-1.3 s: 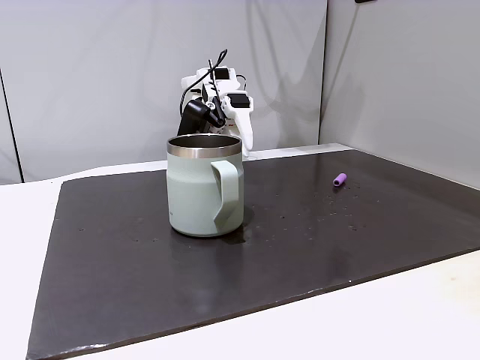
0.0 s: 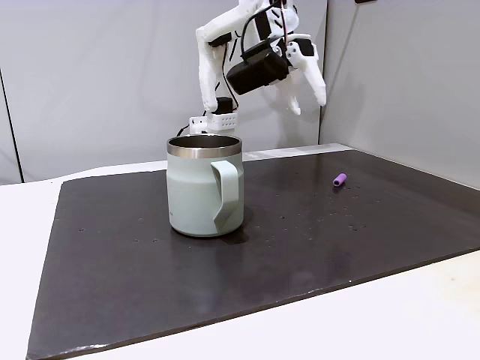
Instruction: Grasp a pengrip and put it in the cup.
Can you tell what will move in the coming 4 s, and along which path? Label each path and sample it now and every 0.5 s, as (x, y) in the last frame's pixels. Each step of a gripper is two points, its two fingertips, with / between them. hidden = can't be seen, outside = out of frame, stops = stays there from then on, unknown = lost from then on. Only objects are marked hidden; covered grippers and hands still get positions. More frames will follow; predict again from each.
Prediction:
purple pen grip: (340, 179) (340, 179) (340, 179) (340, 179) (338, 167) (318, 127) (257, 83) (204, 76) (204, 88)
white robot gripper: (323, 104)/(298, 114) (355, 136)/(322, 138) (360, 169)/(327, 163) (359, 186)/(330, 175) (350, 171)/(333, 164) (326, 129)/(315, 126) (266, 83)/(258, 82) (213, 77)/(208, 77) (212, 90)/(208, 88)

